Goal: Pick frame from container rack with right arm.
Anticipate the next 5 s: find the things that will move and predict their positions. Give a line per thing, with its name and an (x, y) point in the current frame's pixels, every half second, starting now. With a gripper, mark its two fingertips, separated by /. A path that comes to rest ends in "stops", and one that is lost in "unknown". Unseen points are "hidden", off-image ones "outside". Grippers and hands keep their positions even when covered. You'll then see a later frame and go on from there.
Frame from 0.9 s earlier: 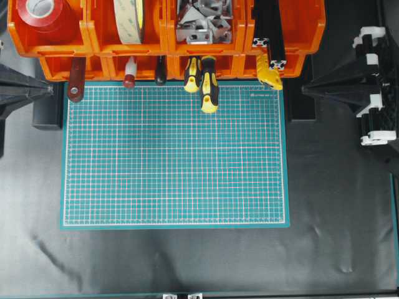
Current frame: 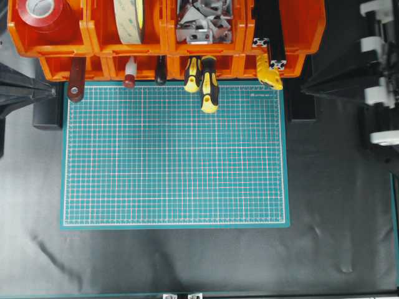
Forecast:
black aluminium frame bar: (274, 30) (274, 30) (274, 30) (274, 30) (274, 30) (279, 38) (288, 52) (247, 156) (214, 181) (191, 156) (185, 150)
robot's left gripper: (49, 82)/(48, 88) (48, 82)/(47, 88) (42, 80)/(42, 86) (37, 80)/(36, 86) (36, 80)/(36, 86) (33, 78)/(32, 84) (25, 76)/(24, 81) (15, 71)/(15, 77) outside stops
robot's right gripper: (306, 93)/(305, 84) (297, 80)/(299, 71) (290, 100)/(300, 69) (277, 94)/(288, 52) (268, 81)/(279, 41) (266, 76)/(270, 59) (283, 95)/(289, 81) (248, 214)/(248, 206) (230, 235)/(223, 230) (205, 182)/(196, 174) (197, 173)/(189, 164)

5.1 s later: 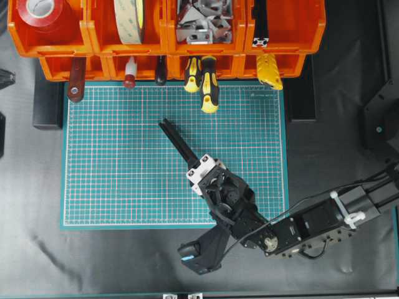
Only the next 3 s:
black aluminium frame bar: (184, 151) (185, 154) (185, 158) stops
robot's right gripper: (198, 176)/(189, 167) (202, 194)/(187, 176) (211, 211)/(192, 181) (217, 203)/(217, 155) (267, 165)/(268, 112) (327, 138)/(322, 85) (330, 138)/(324, 86)

